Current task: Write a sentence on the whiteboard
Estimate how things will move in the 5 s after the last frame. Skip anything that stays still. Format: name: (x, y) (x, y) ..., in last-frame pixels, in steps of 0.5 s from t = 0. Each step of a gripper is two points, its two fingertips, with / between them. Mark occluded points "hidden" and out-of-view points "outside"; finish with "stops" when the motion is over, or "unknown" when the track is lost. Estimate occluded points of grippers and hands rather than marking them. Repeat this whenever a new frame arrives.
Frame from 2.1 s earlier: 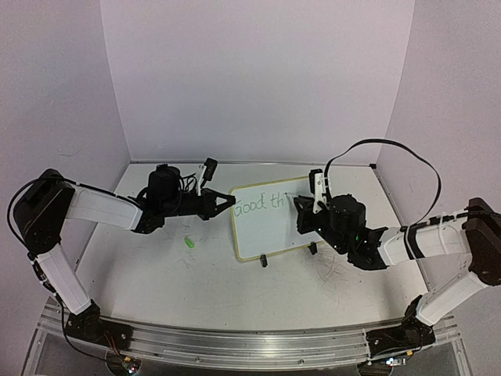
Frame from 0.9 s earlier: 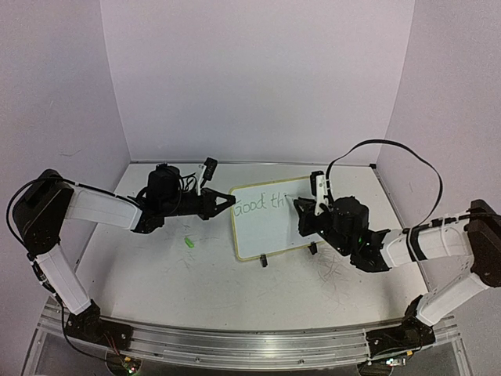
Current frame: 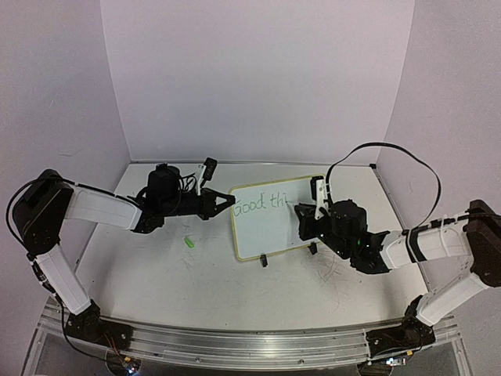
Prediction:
white marker with green ink: (297, 207) (297, 208) (299, 204) (299, 201) (298, 204) (299, 206) (299, 205) (300, 200) (301, 200) (305, 198) (308, 196)
robot's right gripper: (297, 207)/(300, 207) (296, 209)/(299, 208) (302, 204)/(304, 203) (299, 202)/(302, 201) (299, 203)/(302, 202) (300, 207)/(302, 207) (300, 205)/(302, 205) (300, 200)/(303, 200) (302, 201)/(305, 200) (303, 207)/(305, 206) (310, 195)/(312, 195)

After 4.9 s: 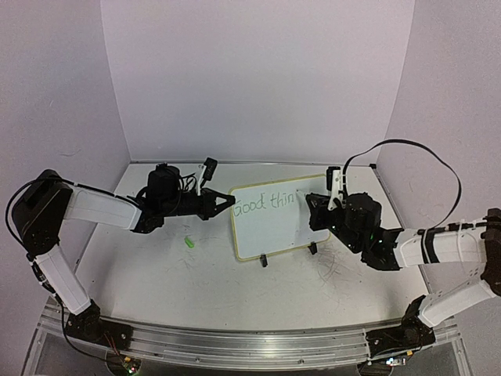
white marker with green ink: (308, 197) (309, 198) (307, 200) (305, 200) (304, 204) (305, 206) (307, 204) stops
robot's right gripper: (308, 197)/(311, 196) (309, 198)/(311, 198) (308, 200)/(311, 200) (306, 200)/(308, 200) (304, 205)/(307, 205) (306, 206)/(309, 206) (308, 204)/(310, 204) (306, 199)/(309, 199) (306, 202)/(309, 201) (305, 211)/(307, 211) (299, 211)/(301, 210)

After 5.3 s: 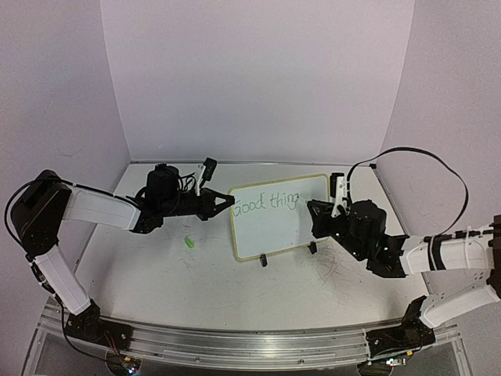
white marker with green ink: (308, 204) (313, 201) (312, 199) (312, 200) (310, 201) (311, 203) (312, 203) (311, 206) (309, 207) (312, 204) (331, 193)
robot's right gripper: (310, 203)/(312, 203) (314, 202)/(317, 202) (314, 197)/(316, 196) (313, 199)/(315, 199) (311, 200)/(314, 200) (311, 201)/(314, 201) (313, 202)/(316, 202) (311, 206)/(313, 206) (309, 207)/(311, 207) (315, 201)/(317, 201) (329, 192)/(331, 191)

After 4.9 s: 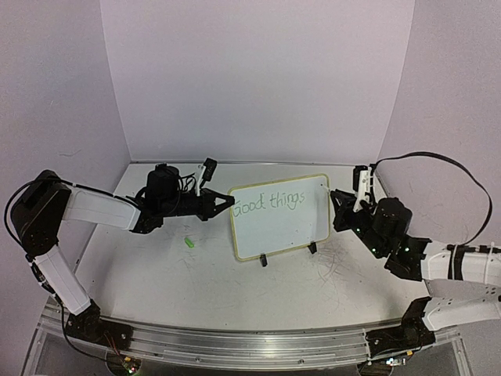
white marker with green ink: (332, 193) (326, 193) (317, 200) (308, 205) (294, 216) (261, 236) (257, 233) (256, 234) (255, 238) (256, 239) (261, 238)
robot's right gripper: (332, 193)/(335, 192) (327, 193)/(329, 192) (316, 202)/(318, 201) (309, 205)/(311, 204) (294, 216)/(296, 215) (262, 236)/(264, 234) (257, 232)/(260, 230) (257, 233)/(259, 231) (255, 237)/(257, 236) (256, 238)/(258, 237) (266, 239)/(268, 237)

